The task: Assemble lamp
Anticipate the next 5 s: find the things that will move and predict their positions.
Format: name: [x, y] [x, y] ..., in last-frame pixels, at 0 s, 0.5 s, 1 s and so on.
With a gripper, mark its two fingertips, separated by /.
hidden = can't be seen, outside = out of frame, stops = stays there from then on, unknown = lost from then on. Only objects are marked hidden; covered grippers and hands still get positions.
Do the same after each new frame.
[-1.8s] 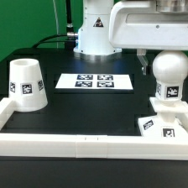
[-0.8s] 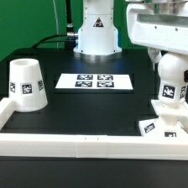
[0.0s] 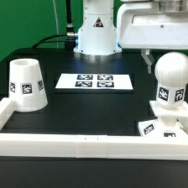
gripper: [158, 73]/outside [156, 76]/outside [158, 78]/outside [162, 79]/[186, 69] [170, 81]/[175, 69] [180, 81]/[169, 69] [185, 81]/[163, 69] [185, 81]/[164, 71] [182, 81]/[165, 71] [174, 81]/[172, 71] [168, 81]/[178, 72]

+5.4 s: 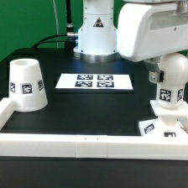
gripper: [161, 80]/[183, 73] [156, 79]/[186, 74] [153, 78]/outside [154, 76]/outside [160, 75]/[186, 82] [166, 74]/[186, 83] [159, 72]/outside [155, 75]/outside [153, 76]/outside [156, 79]/outside [169, 80]/[182, 70]

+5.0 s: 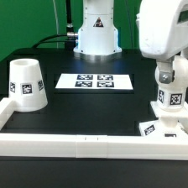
gripper: [169, 80]/[182, 70] [175, 81]/[175, 70] [184, 84]/[169, 72] [185, 84]/[165, 73] [182, 84]/[166, 73] [171, 84]/[172, 74] [164, 83]/[180, 75] [158, 81]/[186, 76] [155, 81]/outside [154, 79]/outside [157, 79]/outside

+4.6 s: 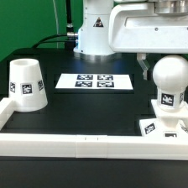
gripper: [154, 79]/outside [157, 79]/outside [154, 79]/outside [151, 79]/outside [154, 83]/outside [161, 85]/outside [165, 87]/[182, 76] [175, 87]/[172, 76] [182, 87]/[162, 76] [186, 88]/[157, 77] [184, 87]/[159, 78]

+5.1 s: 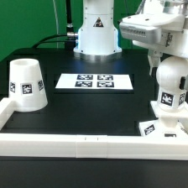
white lamp bulb: [173, 83] [169, 83] [167, 83] [167, 82] [165, 81] [157, 79] [153, 78] stops
white lamp base: [167, 126] [164, 125] [162, 125] [162, 123] [159, 122] [152, 123] [148, 123] stops
gripper: [184, 87]/[159, 78] [171, 87]/[154, 77] [163, 87]/[160, 77] [155, 85]/[166, 77] [152, 83]/[174, 76] [147, 82]/[179, 76] [137, 60]/[167, 55] [103, 61]/[133, 56] [103, 62]/[132, 57] [51, 56]/[77, 50] [37, 54]/[64, 47]

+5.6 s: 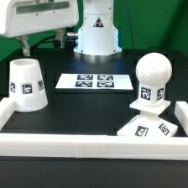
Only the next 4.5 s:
white lamp shade: [27, 85] [27, 85] [28, 85] [28, 83] [46, 75] [76, 53] [94, 37] [120, 33] [145, 29] [160, 27]
gripper: [31, 54]/[55, 48] [27, 66]/[50, 58] [28, 72]/[47, 65] [36, 68]/[39, 67] [44, 65]/[46, 65] [87, 35]/[88, 34] [96, 20]/[98, 19] [114, 9]/[116, 8] outside [177, 12]/[179, 11]

